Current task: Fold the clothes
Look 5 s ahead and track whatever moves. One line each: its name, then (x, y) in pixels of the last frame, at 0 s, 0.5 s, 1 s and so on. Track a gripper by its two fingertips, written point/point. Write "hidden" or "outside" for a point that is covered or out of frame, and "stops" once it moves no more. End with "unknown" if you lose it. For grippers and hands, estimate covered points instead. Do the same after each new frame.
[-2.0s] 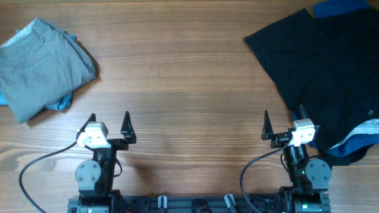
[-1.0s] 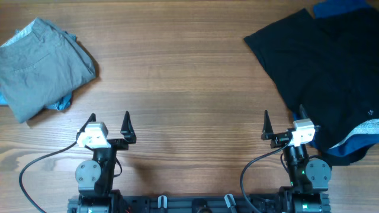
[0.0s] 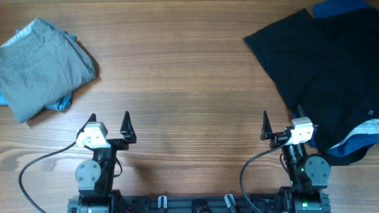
black shorts: (332, 74) (332, 74) (332, 74) (332, 74) (302, 74) (265, 70) (258, 69) (246, 75) (214, 92) (197, 99) (201, 101)
robot's left gripper: (95, 114)/(126, 112) (101, 108)/(129, 102) (99, 105)/(129, 98) (100, 106)/(129, 98) (101, 102)/(130, 95) (110, 103)/(138, 97) (161, 95)/(182, 89) (201, 107)/(204, 107) (135, 132)/(135, 132) (135, 136)/(135, 136) (133, 136)/(133, 135)
robot's right gripper: (265, 112)/(298, 106) (273, 106)/(305, 106) (272, 96)/(301, 97) (284, 93)/(285, 92) (241, 57)/(242, 57) (207, 80)/(235, 79) (240, 90)/(269, 93) (248, 91)/(277, 96) (219, 57)/(244, 51) (194, 62)/(215, 49) (194, 73)/(205, 66)

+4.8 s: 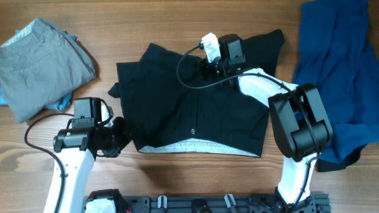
black shorts: (197, 99) (206, 103) (208, 105) (207, 105) (212, 100) (221, 90) (210, 77) (183, 71) (164, 66) (164, 66) (168, 67)
robot's left gripper: (134, 136)/(134, 136) (126, 110)/(126, 110) (122, 106)/(122, 106) (129, 127)/(129, 127) (128, 119)/(130, 116) (126, 111)/(137, 100) (130, 58)/(130, 58) (107, 116)/(128, 95) (114, 141)/(129, 122) (113, 136)/(122, 122) (112, 133)/(117, 127)
robot's right gripper: (196, 64)/(207, 57) (222, 77)/(223, 77) (210, 36)/(232, 35) (192, 53)/(209, 45) (262, 18)/(265, 18) (260, 63)/(290, 66) (254, 71)/(283, 76) (250, 79)/(278, 86) (237, 102)/(259, 116) (238, 105)/(260, 120) (225, 111)/(235, 119)

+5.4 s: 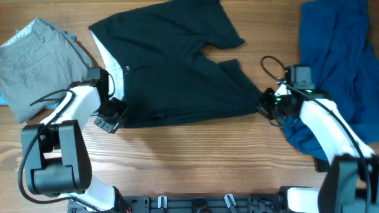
black shorts: (172, 68) (201, 79) (214, 83) (210, 83) (199, 77) (197, 67) (200, 68) (203, 69) (211, 72) (212, 72) (195, 77)
robot's left gripper: (123, 125)/(123, 125) (132, 130)/(141, 123) (168, 162)/(181, 144) (160, 148)/(160, 148) (121, 109)/(122, 108) (115, 52)/(115, 52) (118, 100)/(134, 79) (116, 124)/(137, 108) (126, 84)/(146, 71) (153, 83)/(153, 83) (130, 79)/(130, 79)
robot's right gripper: (256, 109)/(257, 109) (303, 123)/(303, 123) (302, 123)/(303, 123) (300, 128)/(300, 128) (293, 92)/(293, 92) (261, 25)/(261, 26) (239, 58)/(259, 66) (268, 85)/(293, 95) (261, 58)/(288, 65) (249, 66)/(272, 72) (173, 111)/(175, 111)

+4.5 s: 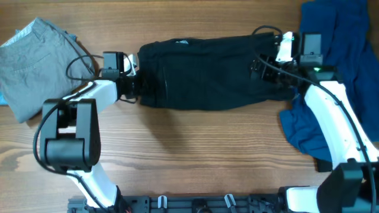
black shorts: (212, 72) (195, 77) (178, 81) (175, 85) (179, 89) (180, 92) (178, 96) (181, 98) (186, 100) (188, 102) (170, 98)
robot's left gripper: (153, 83)/(153, 83) (130, 79)/(130, 79) (129, 80)/(129, 80) (142, 73)/(142, 73) (191, 84)/(196, 83) (154, 55)/(165, 51) (143, 77)/(148, 74) (148, 119)/(152, 117) (148, 71)/(169, 64) (159, 80)/(176, 71) (168, 84)/(178, 80)
robot's right gripper: (249, 66)/(272, 72) (173, 111)/(175, 111) (178, 83)/(184, 82) (218, 93)/(221, 94) (201, 107)/(209, 108) (223, 70)/(234, 71) (193, 120)/(203, 119) (224, 79)/(238, 77) (218, 78)/(232, 77) stops

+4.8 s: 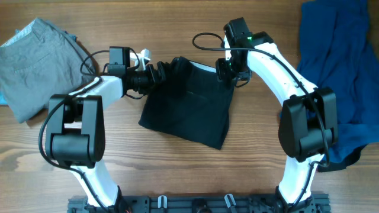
black shorts: (189, 102) (141, 92) (92, 82) (43, 72) stops
robot's left gripper: (162, 84)/(178, 74) (165, 76)/(165, 76) (19, 44)/(19, 44) outside (119, 63)/(142, 54) (115, 123)/(144, 114) (96, 118)/(128, 112) (96, 124)/(128, 118) stops
robot's right gripper: (218, 78)/(233, 77) (234, 73)/(250, 73) (254, 71)/(271, 72) (253, 74)/(273, 76) (238, 59)/(266, 62) (249, 90)/(275, 97) (264, 105)/(293, 106) (263, 107)/(293, 110) (270, 110)/(301, 109) (266, 109)/(300, 102) (261, 113)/(294, 106)

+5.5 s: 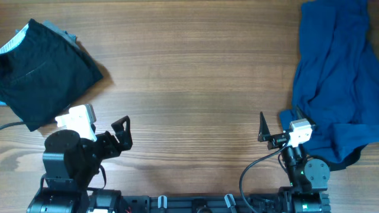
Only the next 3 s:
robot's left gripper: (96, 125)/(128, 118) (90, 130)/(123, 123) (93, 112)/(122, 109) (92, 116)/(120, 110) stops

